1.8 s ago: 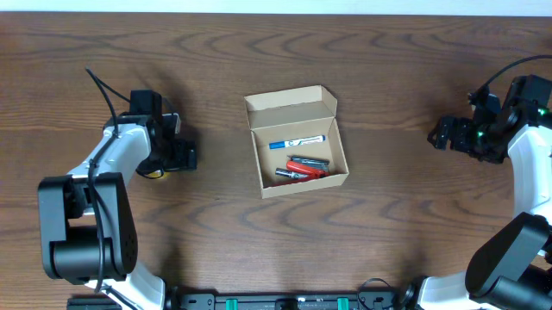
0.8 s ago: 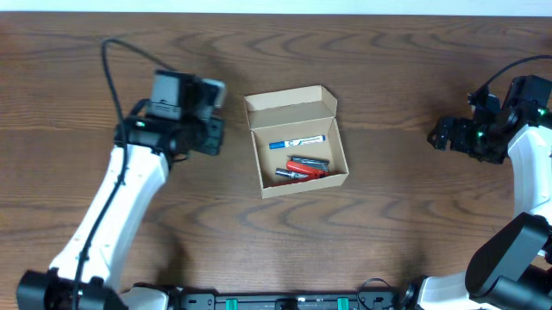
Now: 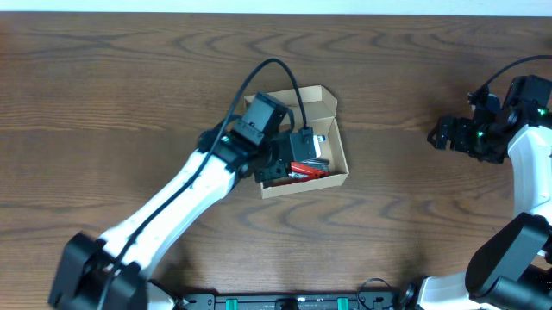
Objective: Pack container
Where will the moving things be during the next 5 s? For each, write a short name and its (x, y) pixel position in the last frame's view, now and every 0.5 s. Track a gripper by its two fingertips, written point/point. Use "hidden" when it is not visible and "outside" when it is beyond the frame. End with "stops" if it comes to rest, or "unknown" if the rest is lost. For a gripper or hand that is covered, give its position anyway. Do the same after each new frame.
robot's left gripper: (294, 156)/(294, 157) (291, 171)/(291, 173) (282, 155)/(292, 192) (247, 93)/(278, 129) (160, 87)/(161, 87) (198, 110)/(199, 110) (208, 129)/(209, 129) (217, 137)/(218, 137) (232, 133)/(232, 133) (239, 135)/(239, 135) (247, 135)/(248, 135)
robot's right gripper: (430, 137)/(469, 147) (430, 137)/(469, 147) (431, 136)/(470, 146) (435, 120)/(450, 124) (458, 104)/(458, 104) (429, 115)/(429, 115) (381, 118)/(381, 118) (365, 112)/(365, 112) (348, 112)/(348, 112) (341, 105)/(341, 105) (335, 110)/(335, 110)

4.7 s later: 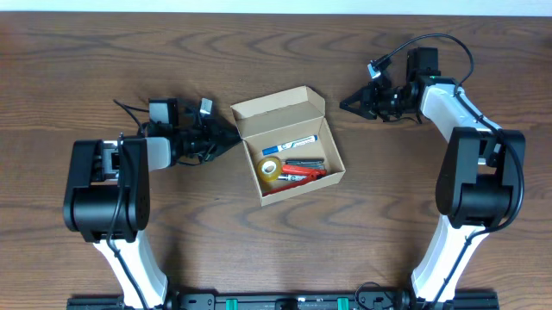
yellow tape roll: (269, 169) (270, 166) (270, 164) (271, 161) (271, 160) (272, 159) (273, 159) (274, 159) hidden hidden hidden
cardboard box with lid: (287, 146) (290, 142) (292, 137) (295, 133) (295, 129) (296, 127) (298, 128) (301, 130) (301, 137) (300, 146) (300, 155)
robot's left gripper: (245, 138)/(245, 138) (248, 135)/(248, 134) (257, 119)/(257, 118) (259, 119)/(260, 119) (256, 122)/(256, 122) (255, 121)/(255, 121) (255, 121)/(255, 121) (255, 107)/(256, 107) (263, 111)/(263, 111) (247, 129)/(247, 129) (182, 138)/(195, 141)
robot's right gripper: (341, 105)/(341, 105) (328, 116)/(328, 116) (324, 113)/(324, 113) (325, 112)/(325, 112) (331, 104)/(331, 104) (326, 102)/(326, 102) (321, 95)/(321, 95) (320, 95)/(320, 95) (324, 85)/(324, 85) (311, 114)/(311, 114) (319, 121)/(319, 121)

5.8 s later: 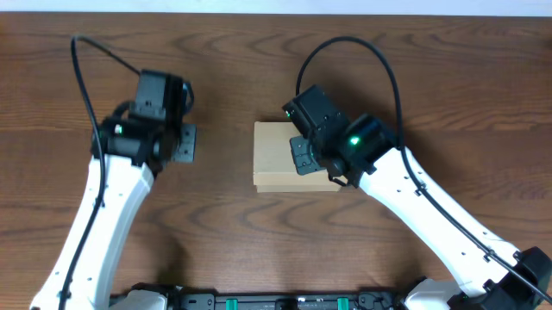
robot's left gripper: (170, 137)/(184, 140) (174, 154)/(191, 158) (174, 155)/(193, 158) (167, 150)/(202, 156) (133, 135)/(180, 132) (105, 176)/(158, 171) (107, 203)/(157, 193) (103, 207)/(153, 194) (105, 224)/(154, 212) (106, 231)/(155, 219) (105, 231)/(154, 219)
robot's right gripper: (310, 152)/(310, 152) (309, 162)/(309, 162) (312, 173)/(312, 173) (359, 114)/(367, 116) (442, 117)/(442, 117) (462, 158)/(478, 165) (444, 195)/(465, 204) (436, 188)/(466, 199) (403, 181)/(448, 191) (395, 199)/(439, 209) (400, 187)/(446, 194)

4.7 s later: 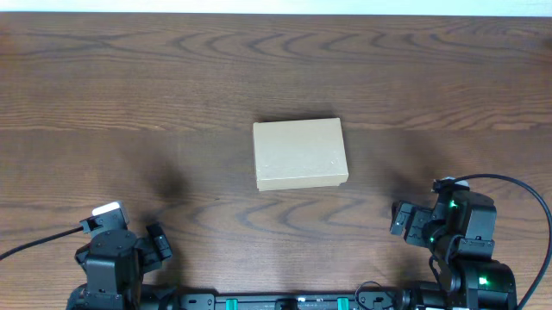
robot's left gripper: (106, 231)/(155, 219) (105, 231)/(154, 219) (105, 231)/(154, 219) (105, 232)/(154, 219) (105, 232)/(154, 219) (105, 232)/(154, 219) (105, 232)/(154, 219) (105, 232)/(154, 219) (105, 232)/(154, 219) (106, 174)/(156, 164) (102, 174)/(154, 168)
robot's right gripper: (395, 205)/(439, 216) (403, 176)/(452, 180) (383, 173)/(430, 169) (380, 177)/(425, 174) (380, 178)/(425, 174) (388, 167)/(437, 162) (382, 175)/(428, 171) stops

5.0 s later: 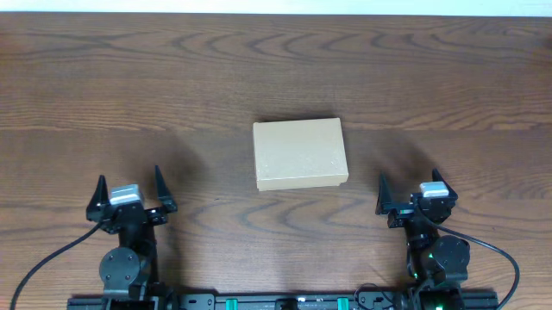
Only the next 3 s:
robot's left gripper: (103, 173)/(155, 168) (138, 172)/(185, 178) stops

